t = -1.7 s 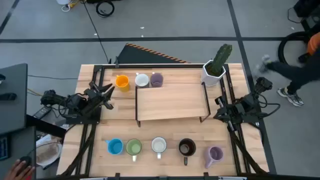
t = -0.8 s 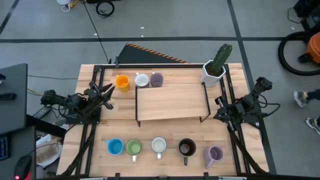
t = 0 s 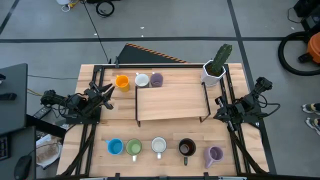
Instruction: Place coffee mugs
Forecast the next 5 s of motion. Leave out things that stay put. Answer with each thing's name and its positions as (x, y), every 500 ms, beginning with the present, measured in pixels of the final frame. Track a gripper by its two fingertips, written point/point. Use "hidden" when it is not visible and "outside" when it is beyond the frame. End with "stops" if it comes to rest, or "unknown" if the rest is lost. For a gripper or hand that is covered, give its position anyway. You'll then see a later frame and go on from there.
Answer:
robot's left gripper: (112, 84)/(114, 87) (112, 84)/(114, 87) (113, 85)/(115, 87) (113, 84)/(114, 87) (113, 82)/(113, 83) (122, 81)/(122, 82) (123, 81)/(124, 82) (124, 74)/(125, 75) (124, 72)/(124, 73) (124, 73)/(125, 76) (124, 76)/(126, 79)
robot's right gripper: (213, 118)/(213, 118) (213, 118)/(213, 118) (218, 105)/(218, 105) (222, 93)/(222, 93) (222, 82)/(222, 81) (213, 73)/(213, 73) (195, 72)/(196, 72) (177, 65)/(178, 65) (162, 70)/(162, 69) (155, 75)/(156, 71) (159, 79)/(160, 74)

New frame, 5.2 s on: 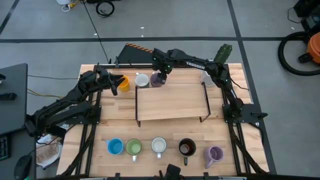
dark purple mug: (157, 80) (157, 80) (157, 80) (158, 81) (159, 79) (165, 72) (174, 71) (181, 78) (187, 86) (193, 92) (196, 89)
robot's left gripper: (124, 76)/(125, 78) (124, 76)/(125, 78) (124, 76)/(125, 78) (124, 76)/(125, 78) (124, 76)/(125, 78) (124, 75)/(125, 77) (122, 71)/(124, 73) (121, 67)/(123, 70) (119, 64)/(121, 67) stops
robot's right gripper: (160, 78)/(162, 72) (161, 78)/(164, 73) (160, 78)/(162, 74) (160, 77)/(161, 76) (161, 75)/(161, 75) (167, 64)/(167, 64) (176, 64)/(177, 63) (183, 65)/(184, 65) (199, 82)/(200, 82) (198, 87)/(199, 87) (200, 81)/(200, 81)

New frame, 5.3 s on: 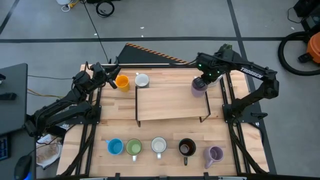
light purple mug: (214, 156) (214, 156) (214, 156) (214, 156) (214, 156) (214, 156) (214, 156) (214, 156) (214, 155) (214, 151) (214, 147)
robot's right gripper: (204, 82)/(205, 81) (204, 80)/(204, 80) (203, 82)/(205, 81) (202, 79)/(206, 77) (202, 91)/(206, 88) (200, 116)/(205, 112) (205, 142)/(210, 139) (208, 154)/(213, 153) (208, 156)/(213, 156) (210, 156)/(211, 155) (211, 150)/(212, 149)

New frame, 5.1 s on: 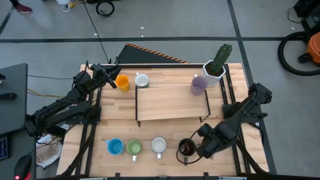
light purple mug: (214, 147) hidden hidden (196, 106) (197, 105) stops
robot's right gripper: (209, 147)/(210, 147) (203, 131)/(203, 131) (195, 119)/(195, 119) (193, 113)/(193, 113) (200, 112)/(200, 111) (199, 112)/(199, 111) (197, 112)/(197, 112) (197, 113)/(198, 111) (195, 110)/(197, 108) stops

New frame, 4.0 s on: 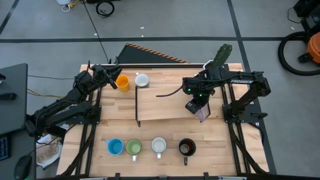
robot's left gripper: (120, 67)/(122, 69) (120, 67)/(122, 69) (120, 67)/(122, 69) (120, 67)/(122, 69) (120, 67)/(122, 69) (120, 67)/(122, 69) (122, 68)/(123, 70) (124, 71)/(126, 73) (119, 79)/(120, 83) (121, 83)/(121, 89) (122, 87)/(122, 92)
robot's right gripper: (195, 110)/(197, 108) (195, 109)/(197, 108) (195, 108)/(197, 106) (195, 110)/(198, 106) (200, 95)/(204, 91) (204, 85)/(208, 81) (207, 71)/(211, 66) (209, 74)/(212, 70) (204, 81)/(207, 76) stops

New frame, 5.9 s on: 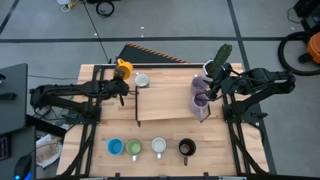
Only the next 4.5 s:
yellow mug: (123, 69) (141, 78) (156, 82) (172, 87) (177, 87) (178, 88) (180, 89) (181, 89) (183, 89) (184, 88)
robot's left gripper: (123, 76)/(123, 77) (138, 84)/(138, 85) (152, 94)/(152, 95) (169, 94)/(168, 94) (171, 92)/(171, 93) (172, 94)/(172, 95) (175, 92)/(173, 94) (178, 90)/(175, 94) (179, 90)/(176, 93) (181, 89)/(177, 92)

